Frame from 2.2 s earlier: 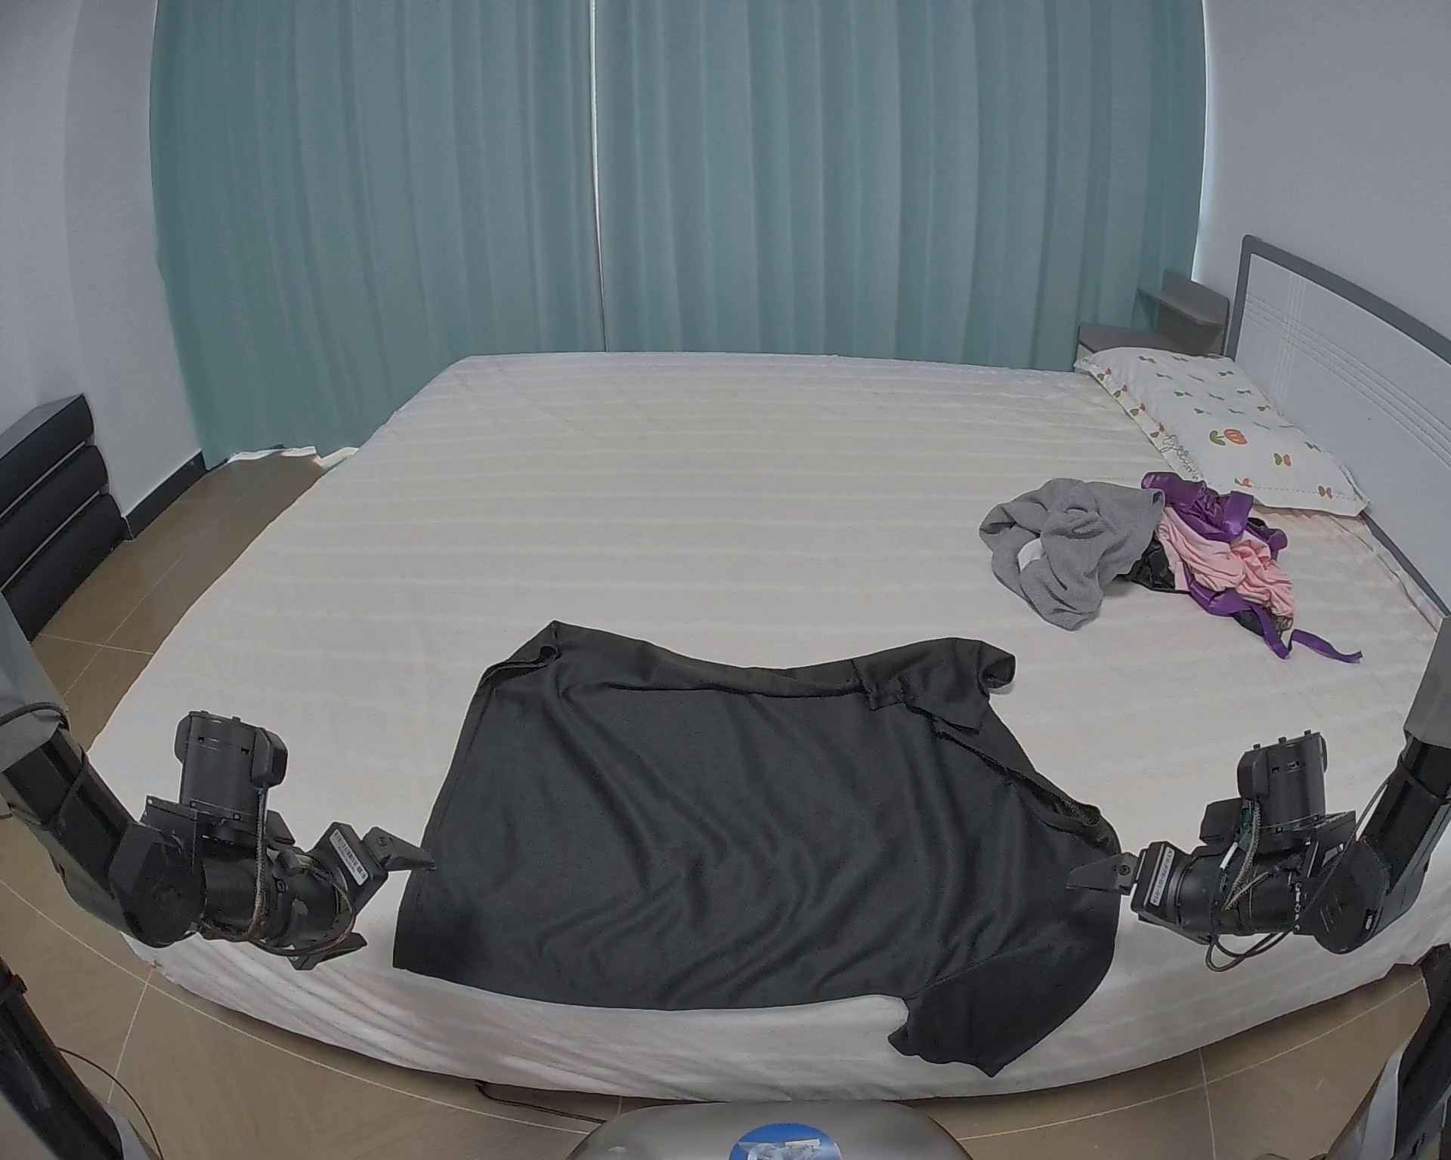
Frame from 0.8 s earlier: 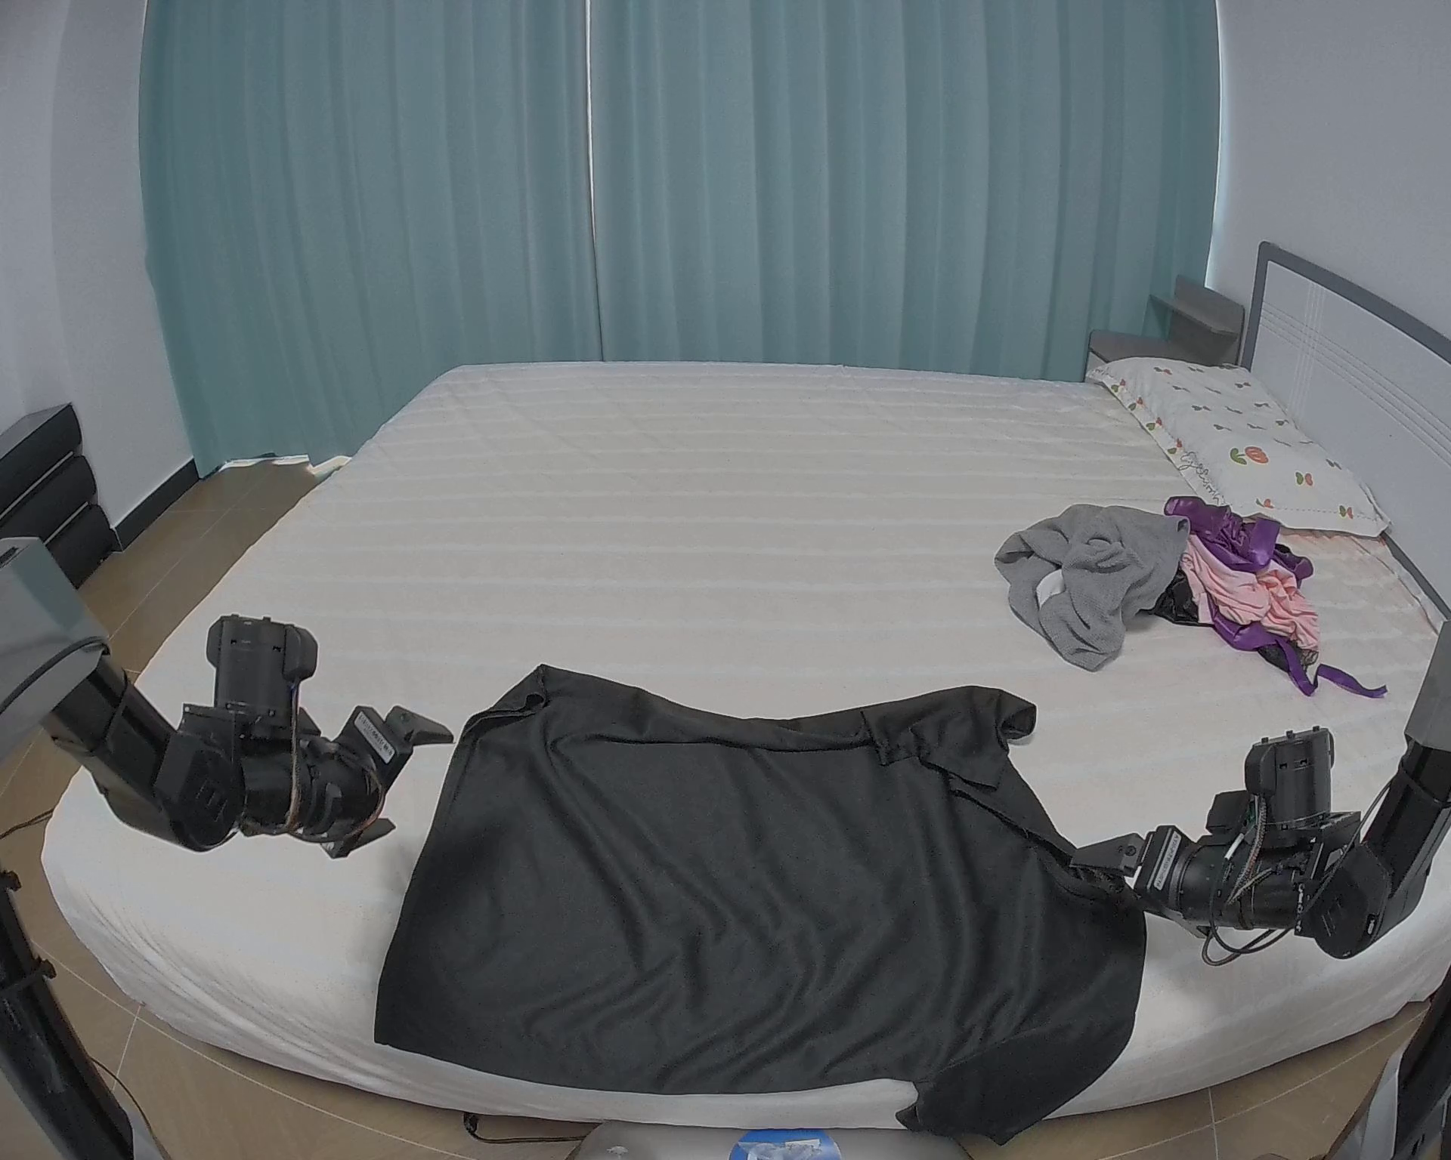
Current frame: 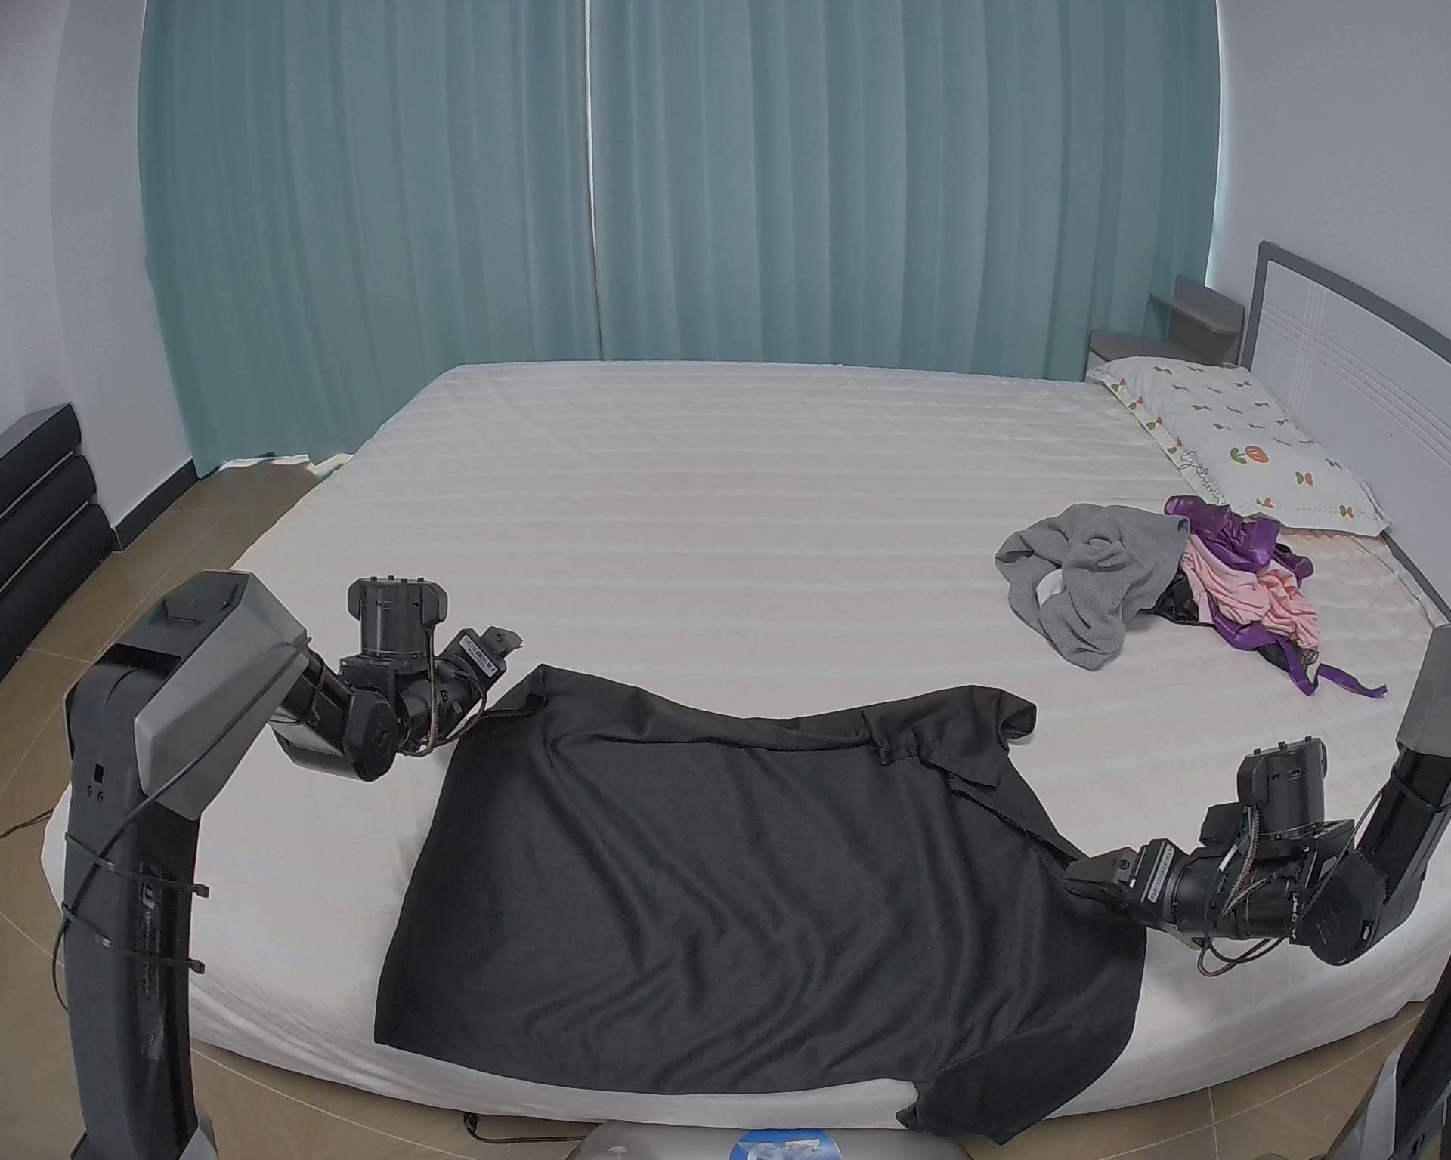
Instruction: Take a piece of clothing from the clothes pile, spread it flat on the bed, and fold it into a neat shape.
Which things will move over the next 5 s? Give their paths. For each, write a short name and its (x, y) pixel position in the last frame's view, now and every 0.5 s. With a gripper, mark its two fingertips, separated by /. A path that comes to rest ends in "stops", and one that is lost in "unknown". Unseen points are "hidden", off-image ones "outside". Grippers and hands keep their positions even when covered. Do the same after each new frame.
robot's left gripper: (458, 709)/(516, 646) (461, 741)/(518, 682) (483, 714)/(486, 711) (460, 696)/(464, 692) (412, 681)/(415, 678) (399, 691)/(402, 688) stops
robot's right gripper: (1071, 870)/(1135, 912) (1062, 878)/(1127, 919) (1065, 873)/(1130, 914) (1066, 867)/(1131, 909) (1031, 797)/(1093, 846) (898, 766)/(972, 811) (828, 743)/(903, 792) (853, 624)/(925, 675) (930, 557)/(996, 606) (931, 649)/(1005, 685) (917, 687)/(994, 712)

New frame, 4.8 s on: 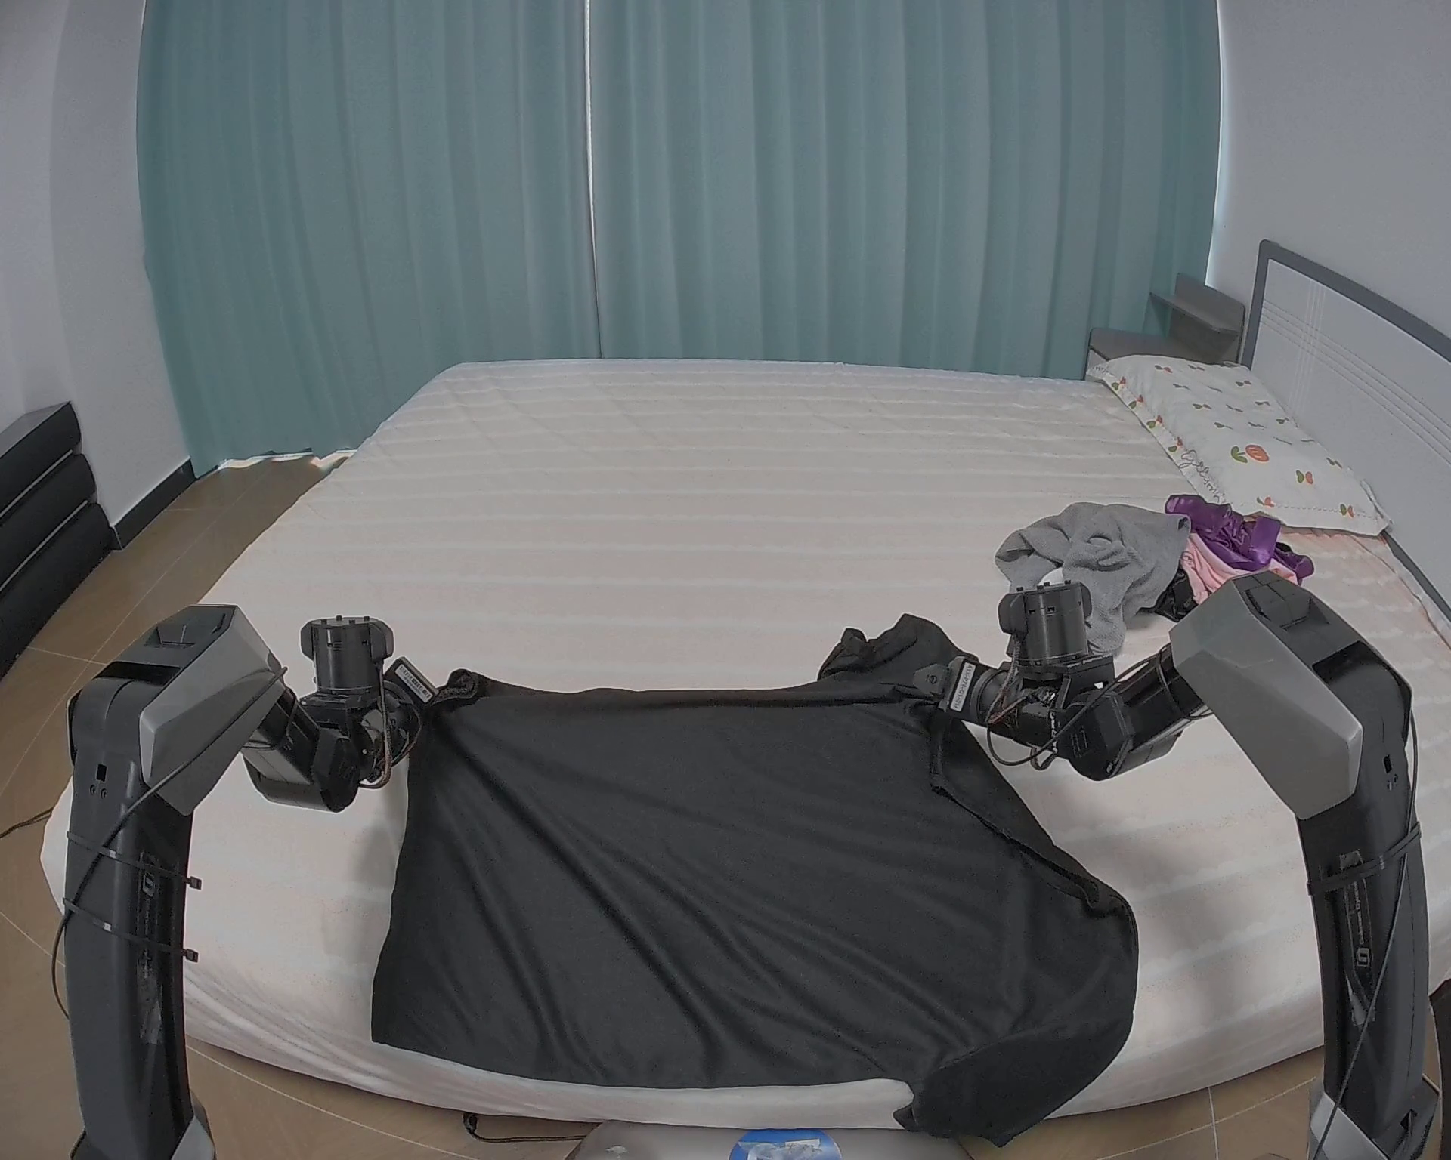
black T-shirt: (748, 884) (748, 884) (759, 875) (764, 861) (759, 856) (759, 858) (759, 860) (760, 848) (761, 827) (762, 807) (744, 803)
robot's left gripper: (403, 701)/(406, 697) (404, 701)/(407, 697) (406, 689)/(409, 686) (407, 685)/(410, 681) (410, 684)/(413, 680) (386, 721)/(439, 660) (375, 752)/(426, 681) (381, 861)/(433, 778) (394, 949)/(444, 863) (394, 944)/(442, 858) (380, 949)/(429, 865)
robot's right gripper: (924, 675)/(1002, 703) (958, 707)/(965, 709) (1019, 643)/(1024, 644) (1039, 628)/(1042, 630) (1027, 633)/(1031, 634) (989, 653)/(1061, 684) (1036, 692)/(1102, 742) (1090, 785)/(1144, 844) (1109, 833)/(1149, 888) (1102, 860)/(1144, 914) (1099, 864)/(1143, 917)

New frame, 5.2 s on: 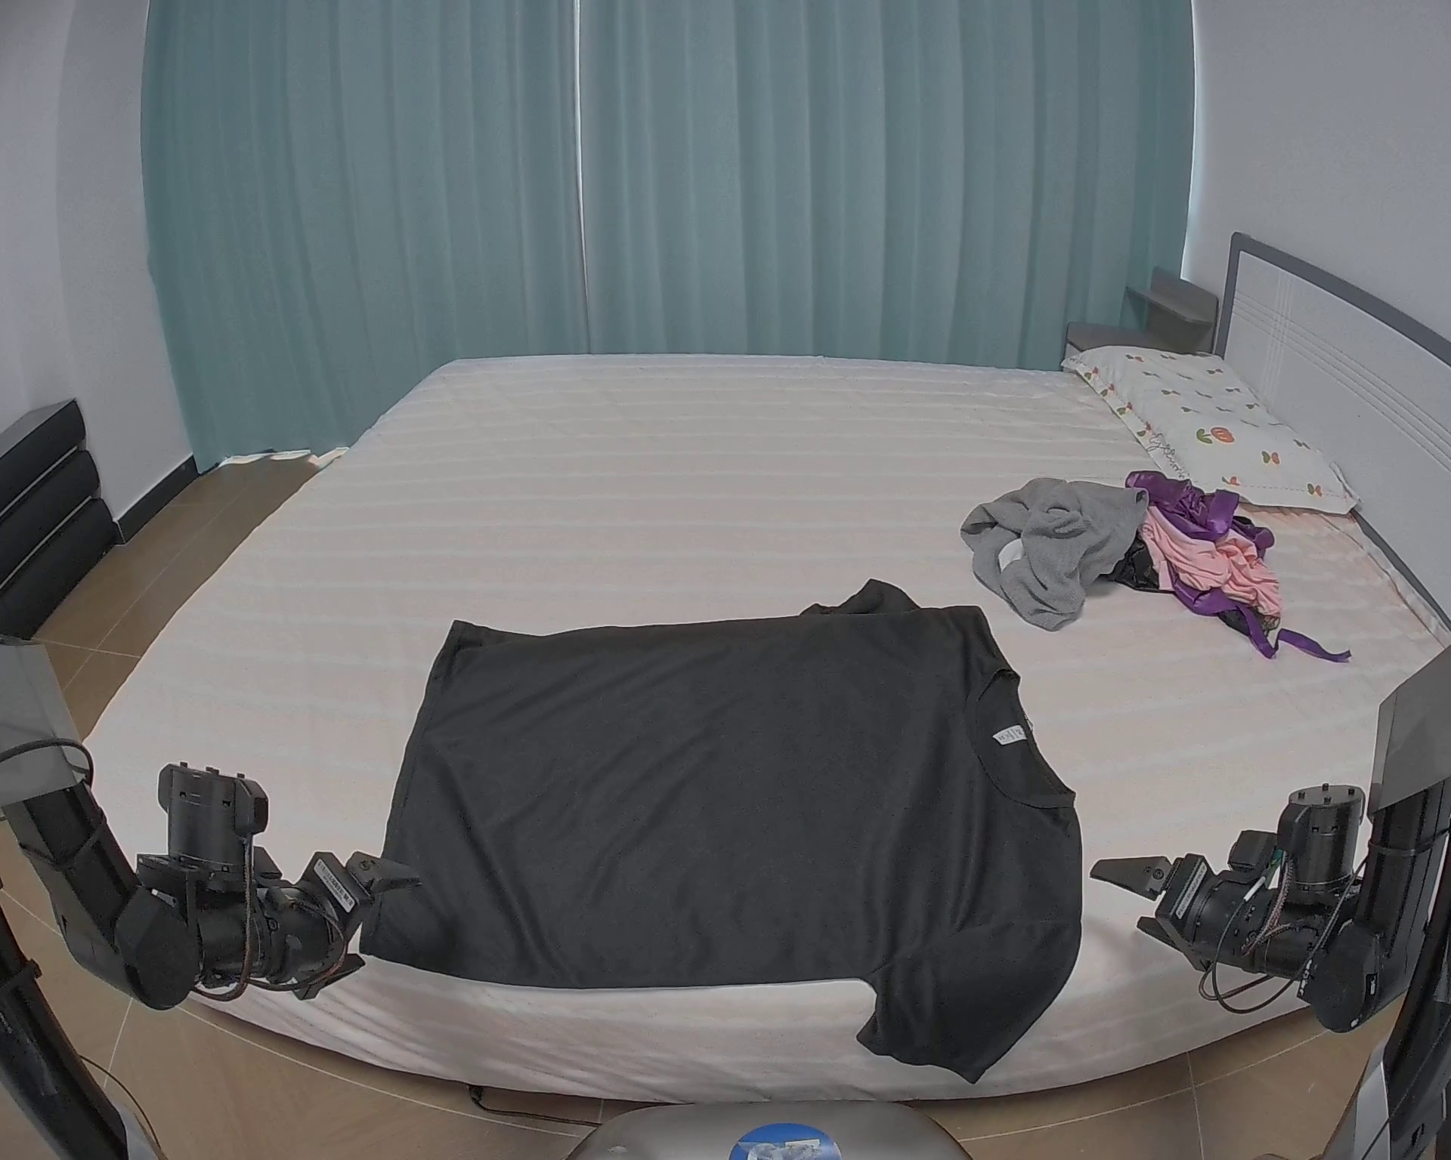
robot's left gripper: (362, 960)/(415, 882) (351, 967)/(412, 903) (368, 963)/(406, 926) (369, 948)/(373, 945) (363, 971)/(367, 969) stops
robot's right gripper: (1099, 865)/(1143, 918) (1094, 869)/(1139, 920) (1089, 876)/(1134, 927) (1085, 884)/(1132, 933) (1053, 912)/(1107, 953) (1051, 909)/(1093, 941) (1090, 935)/(1092, 937) (1104, 954)/(1106, 956) (1111, 937)/(1114, 938) (1057, 903)/(1108, 944) (1038, 873)/(1086, 917)

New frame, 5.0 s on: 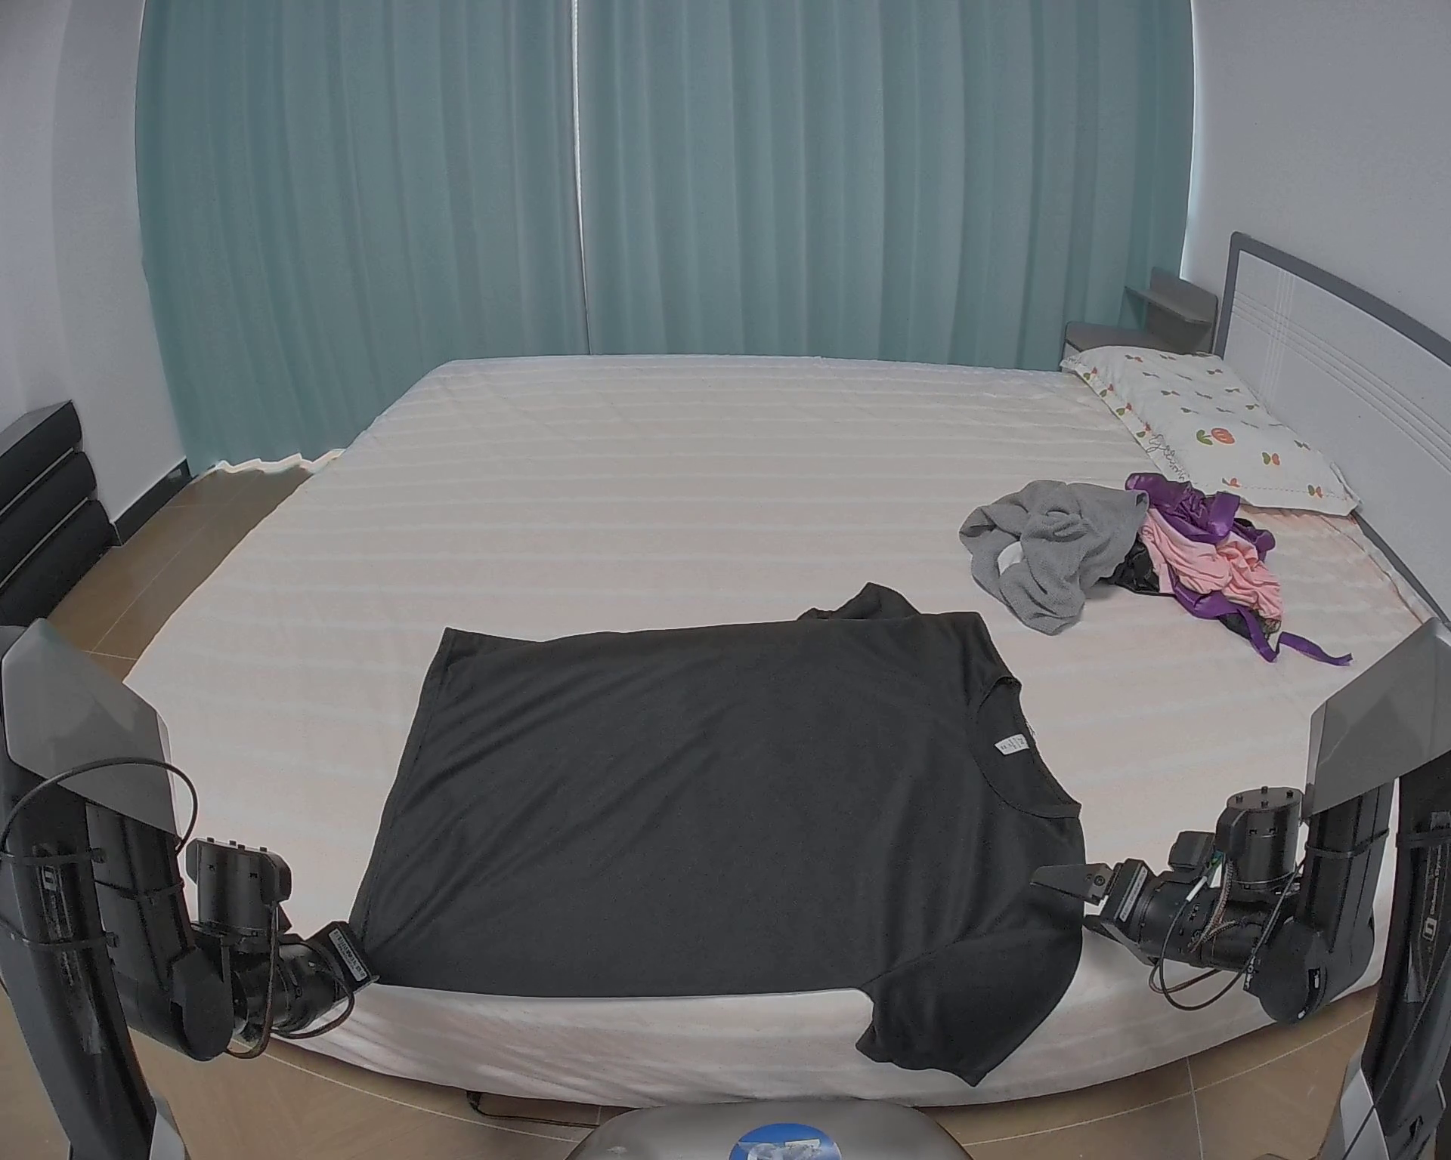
black T-shirt: (730, 809) (733, 812) (736, 814) (736, 817) (735, 818) (734, 820) (731, 822) (740, 843) (752, 869) (764, 894) (766, 899)
robot's left gripper: (361, 971)/(365, 968) (361, 971)/(365, 968) (361, 970)/(365, 967) (359, 965)/(364, 962) (349, 976)/(384, 952) (318, 949)/(386, 898) (300, 930)/(363, 874) (299, 927)/(363, 871) (301, 920)/(365, 863) (307, 902)/(367, 840) (360, 801)/(420, 738)
robot's right gripper: (1038, 873)/(1086, 917) (1065, 906)/(1073, 913) (1103, 937)/(1106, 939) (1120, 931)/(1123, 933) (1096, 921)/(1134, 946) (1102, 879)/(1147, 926) (1108, 857)/(1151, 907) stops

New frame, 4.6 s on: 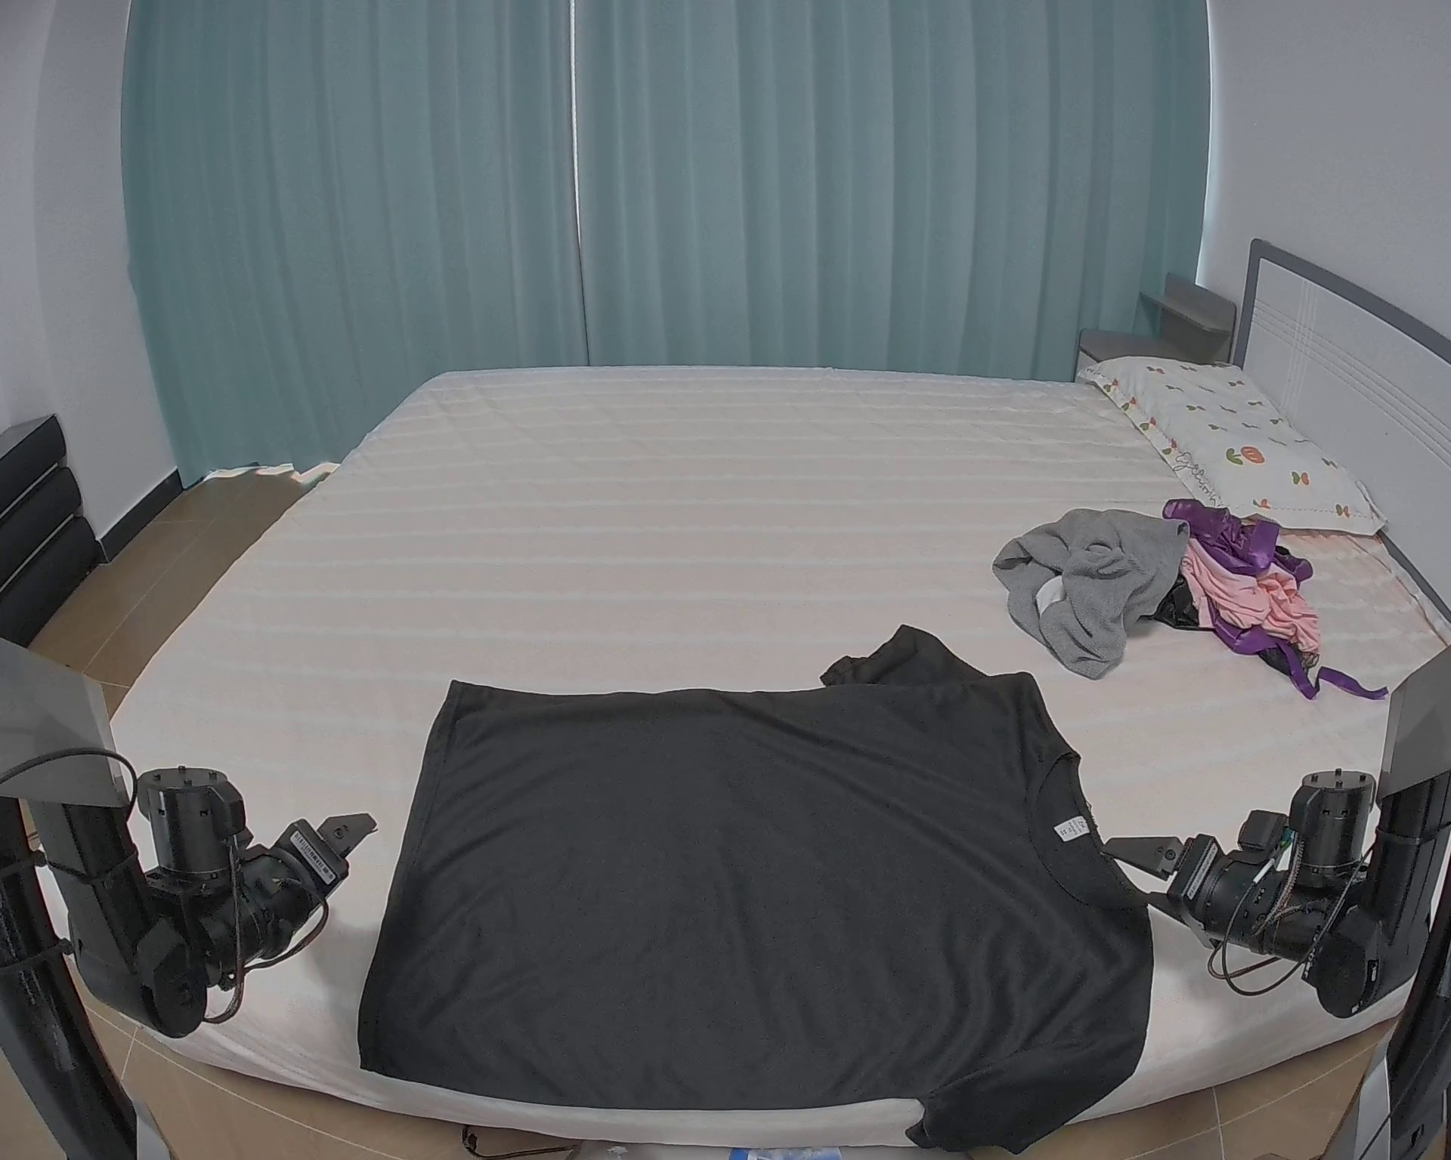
black T-shirt: (766, 899) (766, 899) (766, 899) (766, 899) (765, 897) (764, 895) (764, 895) (764, 891) (764, 886) (764, 872) (760, 870)
robot's left gripper: (313, 890)/(372, 826) (371, 777)/(431, 713) (424, 682)/(479, 616) (443, 714)/(495, 652) (458, 683)/(461, 679) (449, 672)/(452, 668) (445, 677)/(448, 673) (445, 677)/(448, 672) (446, 668)/(449, 664) (445, 658)/(448, 654) (427, 653)/(430, 649)
robot's right gripper: (1110, 843)/(1152, 893) (1107, 850)/(1150, 900) (1100, 856)/(1144, 905) (1092, 863)/(1137, 911) (1094, 794)/(1139, 842) (1031, 670)/(1083, 719) (992, 648)/(1051, 691) (1005, 668)/(1024, 682) (1026, 638)/(1030, 641) (1041, 604)/(1044, 607) (1021, 613)/(1024, 615)

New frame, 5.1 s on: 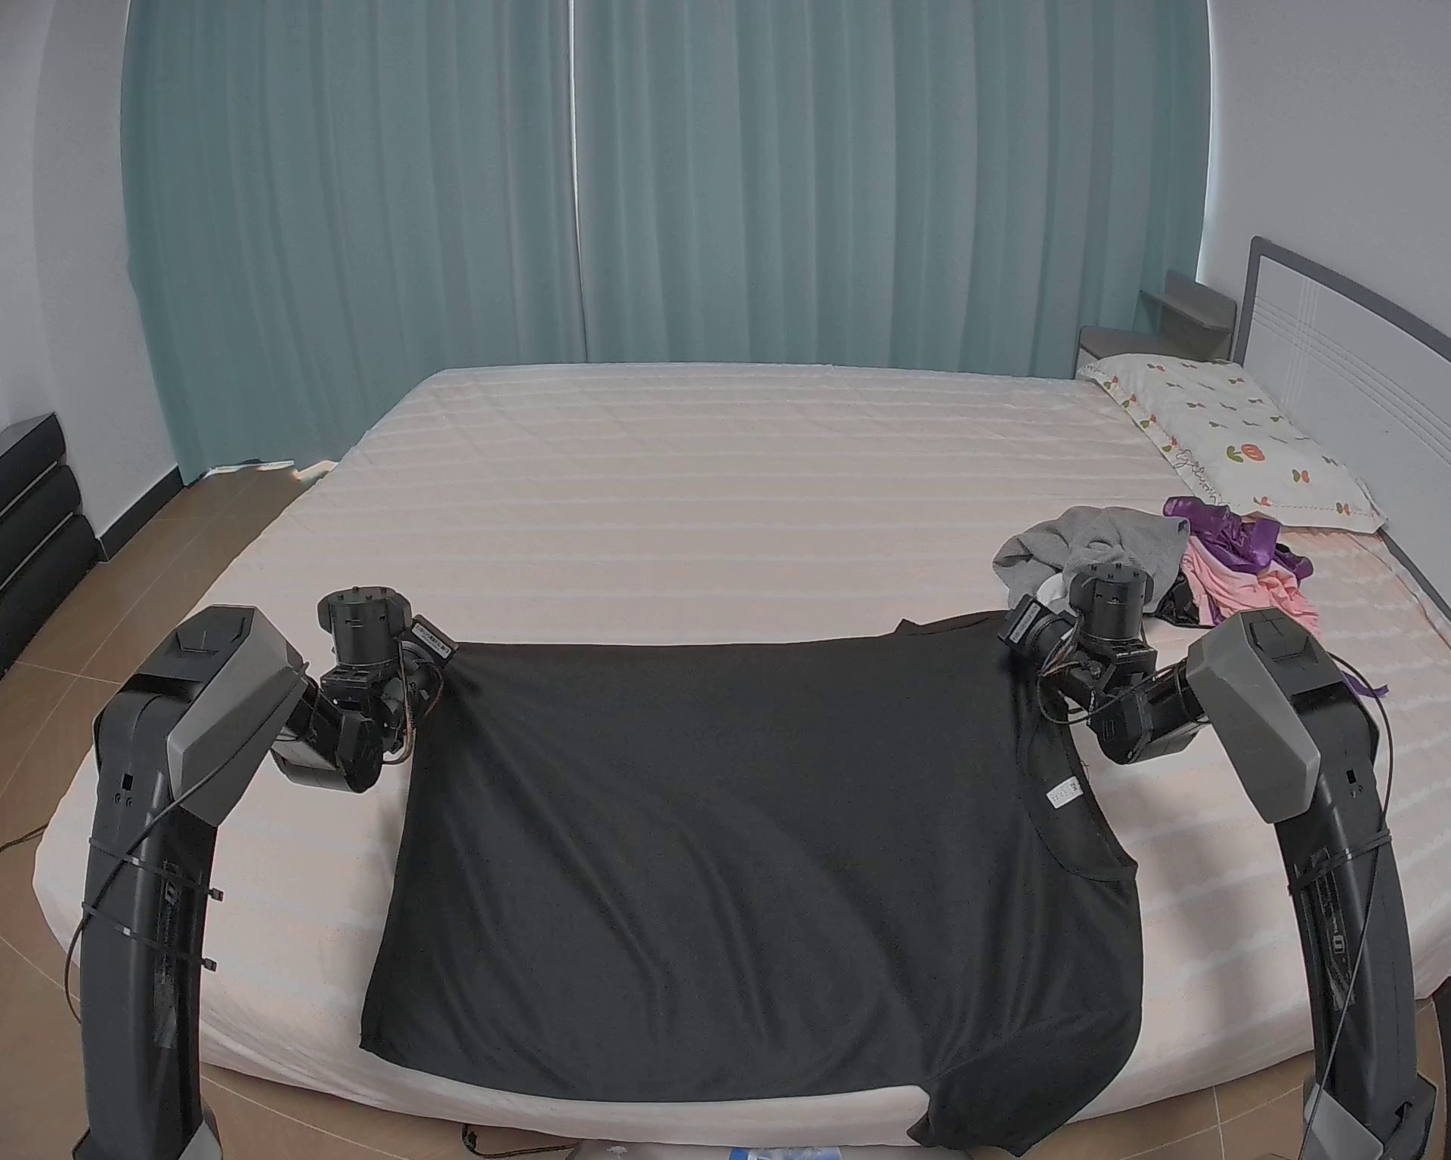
black T-shirt: (759, 870) (759, 877) (759, 880) (759, 881) (759, 872) (759, 827) stops
robot's left gripper: (425, 653)/(428, 649) (432, 660)/(435, 656) (414, 700)/(462, 637) (376, 725)/(422, 651) (354, 878)/(399, 796) (357, 944)/(404, 867) (370, 965)/(432, 906) (390, 966)/(458, 915) (404, 957)/(408, 954) (388, 955)/(392, 951) (388, 955)/(392, 952)
robot's right gripper: (1019, 612)/(1022, 615) (1008, 627)/(1024, 638) (998, 616)/(1055, 659) (1040, 667)/(1094, 718) (1090, 815)/(1133, 872) (1123, 876)/(1158, 928) (1118, 883)/(1153, 933) (1112, 889)/(1149, 937) (1111, 887)/(1149, 935) (1099, 873)/(1142, 919) (1081, 868)/(1128, 910)

